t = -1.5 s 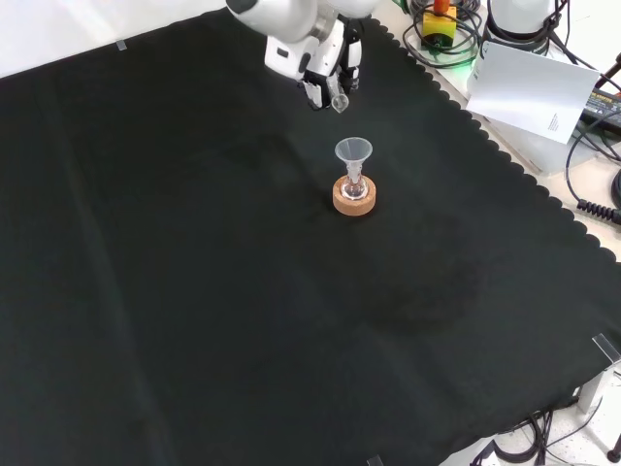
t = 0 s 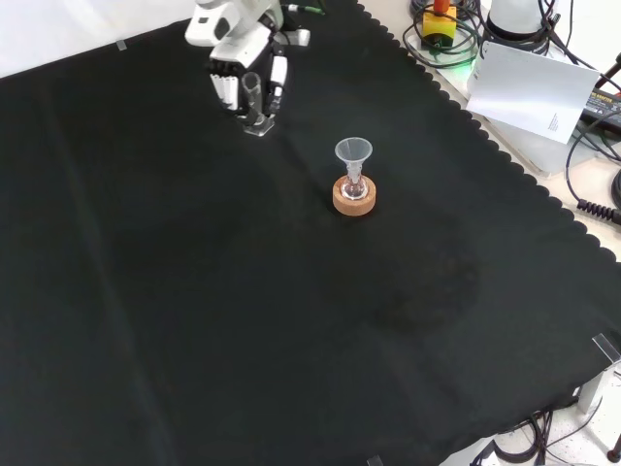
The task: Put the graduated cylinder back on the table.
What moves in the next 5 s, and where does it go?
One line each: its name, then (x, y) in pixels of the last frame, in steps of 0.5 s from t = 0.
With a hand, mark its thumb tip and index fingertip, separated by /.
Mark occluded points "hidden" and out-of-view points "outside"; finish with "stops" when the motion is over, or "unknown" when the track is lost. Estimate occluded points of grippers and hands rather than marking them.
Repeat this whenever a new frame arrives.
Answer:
clear graduated cylinder: (255, 105) (231, 111) (209, 117) (200, 126) (197, 137) (196, 146) stops
white robot hand: (269, 114)/(246, 116) (244, 122)/(223, 122) (221, 130)/(201, 128) (213, 141)/(194, 139) (209, 150)/(190, 149) (209, 159)/(190, 159) (208, 165)/(189, 165) (208, 162)/(185, 165) (208, 157)/(180, 163) (208, 147)/(169, 153) (206, 130)/(151, 130)

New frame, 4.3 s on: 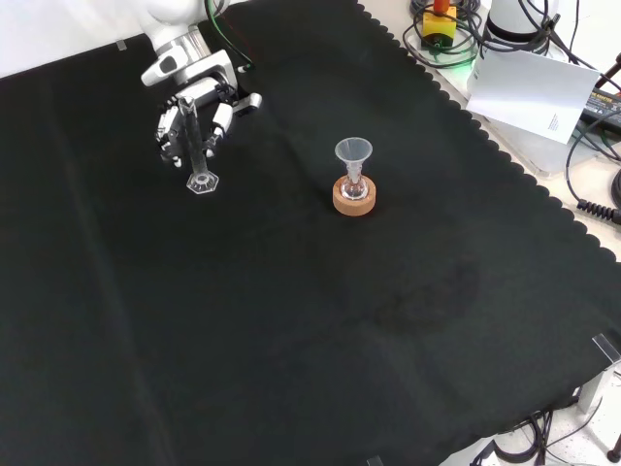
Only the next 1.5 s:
white robot hand: (209, 154)/(177, 162) (207, 137)/(158, 139) (208, 115)/(145, 112) (216, 84)/(150, 76)

